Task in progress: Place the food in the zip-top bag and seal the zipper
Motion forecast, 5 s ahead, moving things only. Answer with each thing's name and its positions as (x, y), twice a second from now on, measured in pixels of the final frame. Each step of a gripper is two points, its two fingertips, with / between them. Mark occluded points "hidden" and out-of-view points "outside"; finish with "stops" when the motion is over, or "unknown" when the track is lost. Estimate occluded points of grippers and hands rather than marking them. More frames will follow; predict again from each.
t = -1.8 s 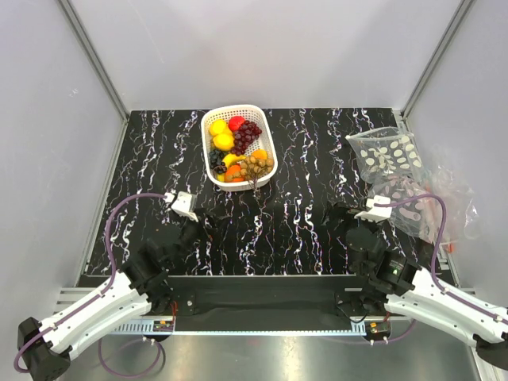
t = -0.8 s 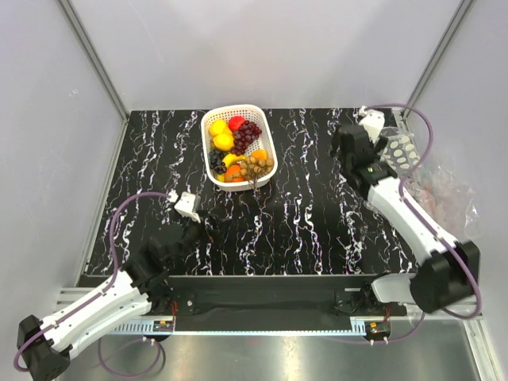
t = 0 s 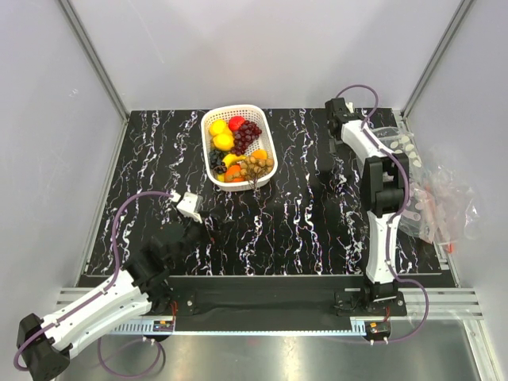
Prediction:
clear zip-top bag with white dots: (387, 155) (379, 155) (357, 161) (325, 182) (321, 200) (321, 201) (321, 201) (321, 201) (320, 198) (313, 197) (308, 201)
robot's left gripper: (210, 212)/(233, 221) (210, 213)/(234, 221) (211, 213)/(234, 222) (211, 213)/(235, 222) (211, 213)/(235, 221) (211, 212)/(234, 221) (210, 212)/(234, 221) (210, 212)/(234, 221) (212, 213)/(235, 222) (230, 207)/(252, 214) (254, 202)/(276, 207)
robot's right gripper: (344, 153)/(362, 150) (360, 156)/(363, 155) (321, 152)/(321, 152) (297, 209)/(306, 203) (279, 202)/(294, 197) (276, 198)/(296, 195) (282, 187)/(302, 187) (290, 193)/(303, 192) (302, 185)/(302, 185) (302, 195)/(302, 195) (298, 200)/(298, 200)

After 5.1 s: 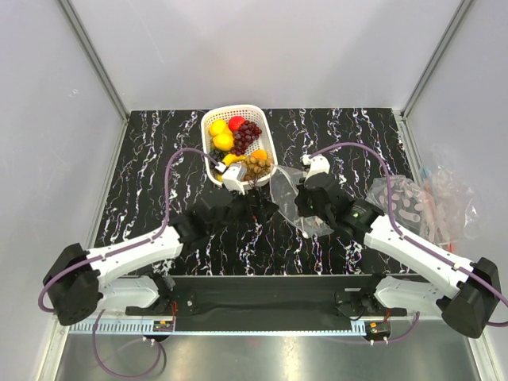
clear zip-top bag with white dots: (307, 202) (302, 204) (306, 206) (309, 208) (312, 208) (315, 204) (320, 202) (325, 204) stops
brown longan bunch: (254, 168) (254, 168) (254, 168) (254, 168) (254, 168) (254, 168) (254, 168) (254, 168) (254, 168) (258, 160) (263, 143)
robot's left gripper: (257, 202)/(278, 206) (271, 201)/(271, 201) (279, 198)/(279, 198) (280, 194)/(280, 194) (276, 193)/(276, 193) (273, 192)/(273, 192) (272, 193)/(285, 195) (250, 176)/(275, 178) (236, 176)/(262, 178) (251, 185)/(251, 185) (249, 167)/(250, 167)
robot's right gripper: (297, 200)/(297, 200) (291, 202)/(295, 201) (293, 191)/(307, 188) (305, 196)/(316, 194) (321, 198)/(331, 196) (330, 185)/(330, 185) (323, 178)/(323, 178) (326, 185)/(326, 185) (323, 185)/(323, 185) (326, 184)/(326, 184) (326, 182)/(326, 182)

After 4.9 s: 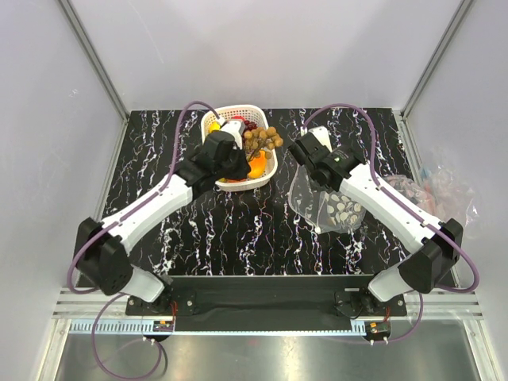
clear zip-top bag with white dots: (325, 202) (325, 200) (327, 197) (328, 197) (330, 196) (331, 196) (331, 194) (332, 194) (331, 196) stops
brown longan bunch: (261, 141) (275, 154) (285, 160) (290, 160) (294, 160) (301, 168) (307, 179) (311, 189) (314, 191) (308, 188) (303, 186)
robot's left gripper: (249, 169)/(249, 169) (261, 182)/(262, 182) (271, 186)/(271, 187) (279, 194)/(279, 194) (283, 193)/(283, 193) (284, 201)/(285, 201) (283, 205)/(283, 206) (281, 205)/(281, 206) (282, 199)/(282, 200) (276, 200)/(276, 200) (275, 198)/(275, 198)
robot's right gripper: (326, 183)/(326, 183) (324, 180)/(324, 180) (326, 178)/(326, 178) (330, 178)/(330, 178) (333, 176)/(333, 176) (335, 175)/(335, 175) (335, 175)/(335, 175) (333, 177)/(333, 177) (330, 181)/(330, 181) stops

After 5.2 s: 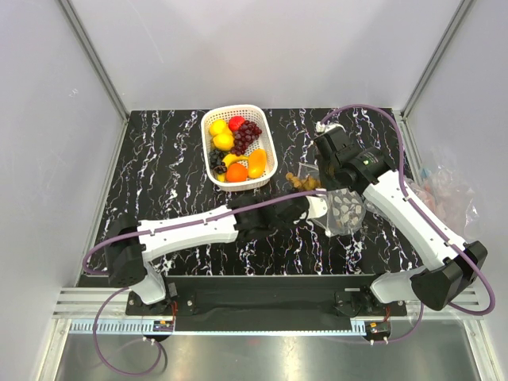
clear zip-top bag with white dots: (333, 200) (328, 198) (327, 199) (324, 203) (322, 204) (321, 203) (321, 203) (319, 200) (313, 193) (331, 190) (322, 196)
brown longan bunch: (305, 187) (307, 194) (314, 200) (318, 211) (318, 213) (317, 209) (317, 209) (315, 206) (311, 201) (334, 194) (322, 204)
robot's left gripper: (280, 199)/(280, 199) (287, 203)/(288, 203) (289, 206)/(289, 206) (287, 202)/(287, 205) (292, 195)/(296, 212) (249, 178)/(277, 190) (269, 200)/(293, 203) (283, 214)/(285, 215) (294, 188)/(294, 188) (304, 194)/(304, 194) (298, 199)/(298, 199)
robot's right gripper: (328, 183)/(328, 183) (321, 182)/(321, 182) (321, 183)/(321, 183) (322, 185)/(322, 185) (322, 184)/(322, 184) (323, 184)/(323, 184) (323, 183)/(323, 183) (323, 183)/(323, 183) (332, 180)/(332, 180) (358, 165)/(358, 165) (341, 185)/(346, 185)

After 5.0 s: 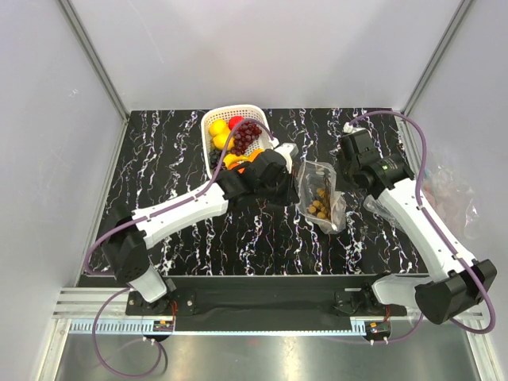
clear zip-top bag with white dots: (321, 197) (321, 193) (324, 185) stops
brown longan bunch: (321, 205) (321, 202) (325, 197) stops
round orange: (236, 173) (236, 173) hidden (236, 173) (236, 173) (240, 171) (241, 171) (241, 171) (243, 171) (245, 168) (245, 167)
robot's left gripper: (298, 199)/(298, 199) (293, 194)/(293, 194) (249, 166)/(276, 170) (215, 159)/(242, 162) (222, 165)/(242, 170) (227, 169)/(248, 175) (229, 170)/(252, 177) (227, 164)/(251, 172) (232, 170)/(250, 176) (232, 169)/(251, 174) (232, 156)/(256, 163)
robot's right gripper: (339, 185)/(346, 185) (334, 188)/(334, 188) (340, 174)/(340, 174) (339, 175)/(339, 175) (340, 177)/(340, 177) stops

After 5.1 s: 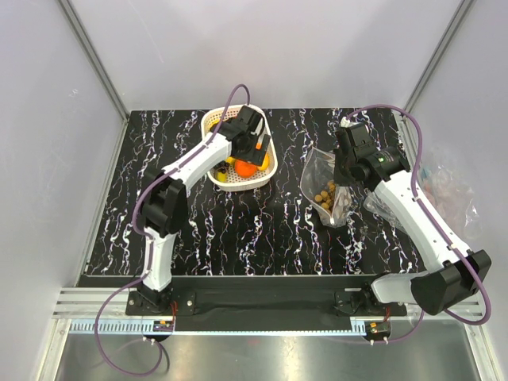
clear zip-top bag with white dots: (327, 187) (327, 187) (327, 187) (326, 187) (325, 189) (325, 192) (325, 198) stops
round orange: (245, 167) (243, 167) (240, 159) (267, 158) (306, 175) (320, 184) (318, 205) stops
robot's left gripper: (232, 155)/(256, 163) (233, 164)/(253, 169) (231, 159)/(246, 163) (250, 153)/(265, 158) (298, 173)/(311, 181) (310, 174)/(324, 180) (302, 168)/(326, 181) (243, 140)/(269, 142) (233, 154)/(250, 151) (222, 127)/(244, 123) (229, 147)/(251, 146)

